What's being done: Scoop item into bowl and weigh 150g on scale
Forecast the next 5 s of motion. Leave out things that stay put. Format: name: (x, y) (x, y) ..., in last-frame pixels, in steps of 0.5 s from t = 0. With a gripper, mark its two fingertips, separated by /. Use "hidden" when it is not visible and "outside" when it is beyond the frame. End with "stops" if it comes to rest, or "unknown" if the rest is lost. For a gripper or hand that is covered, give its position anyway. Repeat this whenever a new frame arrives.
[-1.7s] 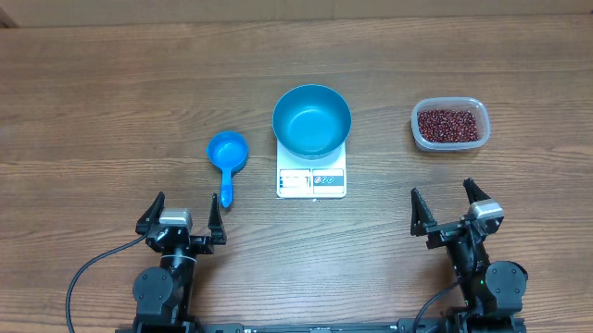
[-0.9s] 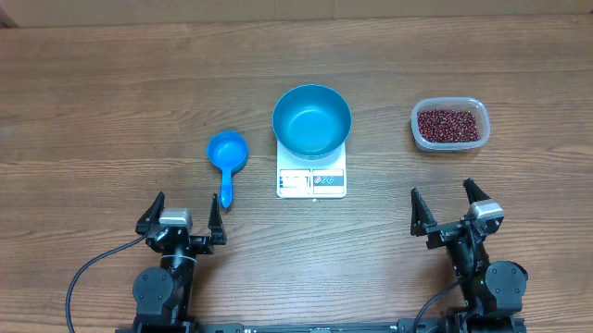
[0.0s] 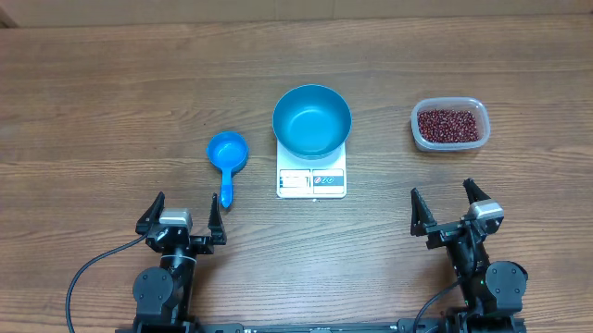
robot's left gripper: (165, 194)/(214, 196) (165, 194)/(214, 196) (165, 194)/(214, 196) (165, 194)/(214, 196) (165, 194)/(214, 196) (165, 194)/(214, 196) (165, 194)/(214, 196) (165, 194)/(215, 196) (145, 194)/(201, 195) (154, 162)/(210, 160) (203, 152)/(209, 151)

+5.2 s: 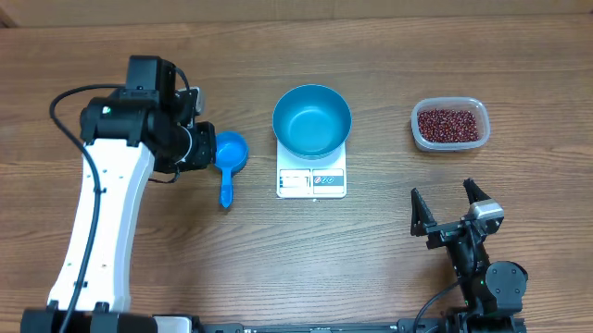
robot's left gripper: (210, 158)/(210, 158) (199, 172)/(233, 165) (207, 184)/(238, 176) (213, 186)/(237, 181) (215, 180)/(238, 178) (221, 180)/(236, 178) (223, 179)/(236, 177) (224, 175)/(237, 173) (225, 172)/(237, 169) stops

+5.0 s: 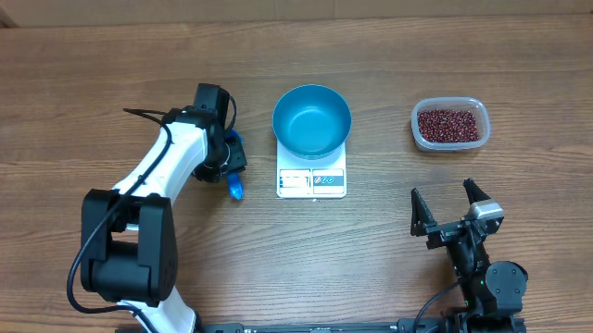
blue measuring scoop: (226, 157) (228, 157) (231, 155) (234, 153) (235, 152) (228, 152) (222, 151) (218, 150) (219, 138) (239, 127) (245, 140)
robot's left gripper: (224, 173)/(239, 168) (233, 172)/(236, 170) (226, 173)/(243, 167) (219, 174)/(249, 165) (212, 175)/(240, 165) (209, 176)/(242, 161) (219, 169)/(232, 164) (223, 167)/(228, 164) (218, 152)/(224, 148) (241, 141)/(246, 136) (227, 124)/(233, 119)

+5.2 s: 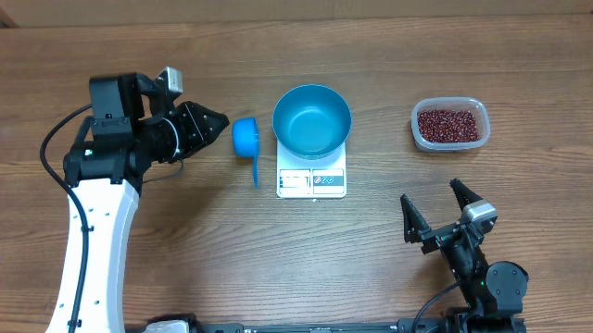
blue measuring scoop: (247, 144) (239, 158) (226, 172) (225, 173) (224, 160) stops
robot's left gripper: (220, 124)/(225, 120) (206, 149)/(217, 142) (225, 177)/(234, 173) (225, 193)/(226, 193) (203, 185)/(207, 183) (191, 164)/(204, 159) (178, 144)/(206, 135) (198, 129)/(200, 128) (202, 152)/(205, 152) (194, 154)/(225, 147) (208, 175)/(237, 169)

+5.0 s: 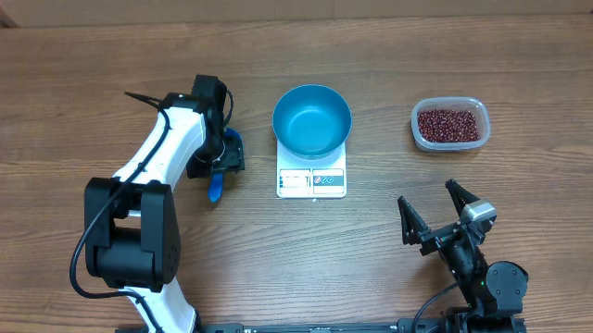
blue measuring scoop: (221, 158) (221, 158) (221, 158) (222, 152) (226, 132) (233, 123) (243, 157) (232, 166) (211, 169) (209, 166) (212, 163)
robot's left gripper: (209, 175)/(237, 170) (215, 177)/(238, 173) (216, 179)/(239, 176) (224, 175)/(232, 173) (225, 174)/(232, 173) (236, 125)/(244, 123) (239, 121)/(246, 118) (216, 143)/(225, 141) (216, 163)/(228, 160) (210, 183)/(233, 176) (214, 182)/(235, 174)

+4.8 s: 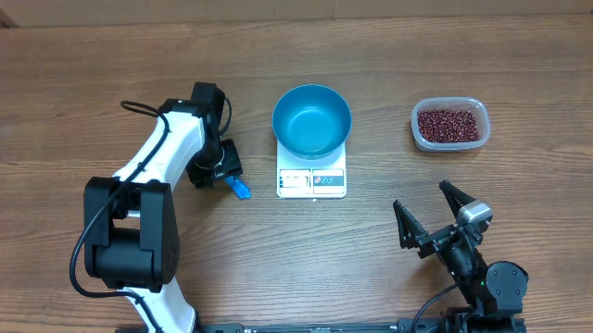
blue measuring scoop: (212, 166) (211, 158) (212, 156) (212, 155) (213, 154) (216, 134) (224, 86) (263, 59) (309, 49) (334, 54) (341, 63)
robot's left gripper: (214, 183)/(235, 175) (211, 175)/(233, 167) (214, 181)/(230, 175) (214, 175)/(226, 171) (217, 170)/(223, 168) (219, 163)/(225, 161) (228, 108)/(234, 106) (268, 87)/(273, 83) (324, 81)/(328, 76) (345, 85)/(349, 80) (359, 94)/(363, 88)
robot's right gripper: (397, 202)/(439, 182) (397, 202)/(439, 182) (397, 202)/(439, 182) (397, 202)/(439, 182) (397, 202)/(439, 182) (397, 202)/(439, 182) (391, 208)/(432, 182) (409, 184)/(453, 162) (383, 155)/(406, 135) (364, 136)/(378, 138) (340, 118)/(361, 118)

